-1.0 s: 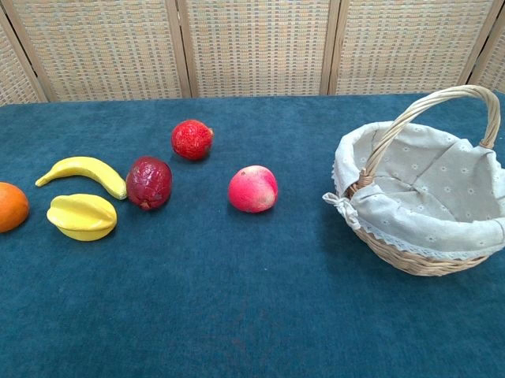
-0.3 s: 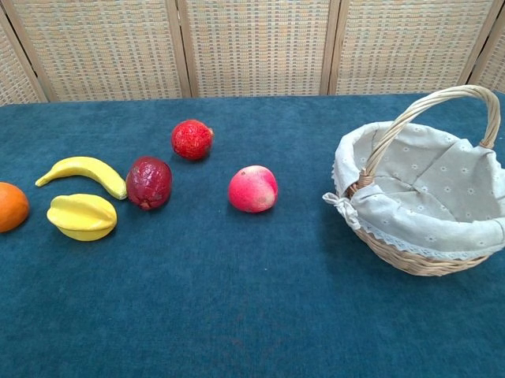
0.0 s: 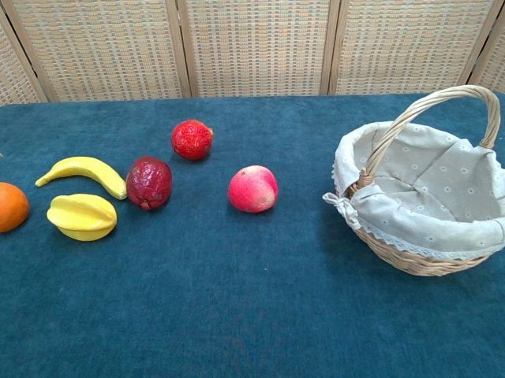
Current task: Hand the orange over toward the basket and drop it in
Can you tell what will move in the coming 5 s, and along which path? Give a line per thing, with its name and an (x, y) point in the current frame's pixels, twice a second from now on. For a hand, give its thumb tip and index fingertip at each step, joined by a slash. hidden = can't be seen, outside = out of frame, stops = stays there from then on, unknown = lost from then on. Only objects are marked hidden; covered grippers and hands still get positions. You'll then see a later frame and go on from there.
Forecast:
orange: (3, 207) (7, 201) (39, 153) (196, 210) (230, 260) (246, 272) (242, 269) stops
left robot hand: outside (6, 226)/(29, 184) (36, 188)/(73, 131) (180, 247)/(232, 192) (208, 291)/(261, 249) (185, 264)/(265, 182) outside outside outside outside outside
right robot hand: outside outside outside outside outside outside outside outside (503, 197)/(449, 107) (379, 224)/(269, 141) (290, 269)/(164, 211)

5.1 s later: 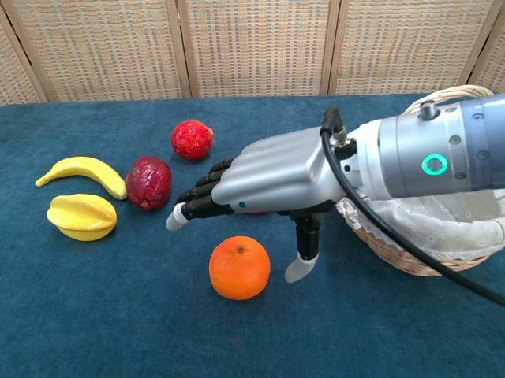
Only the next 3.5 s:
orange: (240, 268) (240, 268) (241, 268) (304, 104) (452, 89) (462, 154) (430, 175) (391, 186)
right robot hand: (288, 278)/(169, 227) (280, 298)/(178, 252) (265, 294)/(209, 261) (327, 142)/(266, 85) (474, 133)/(409, 64) (486, 193)/(421, 136) (498, 198)/(429, 143) outside

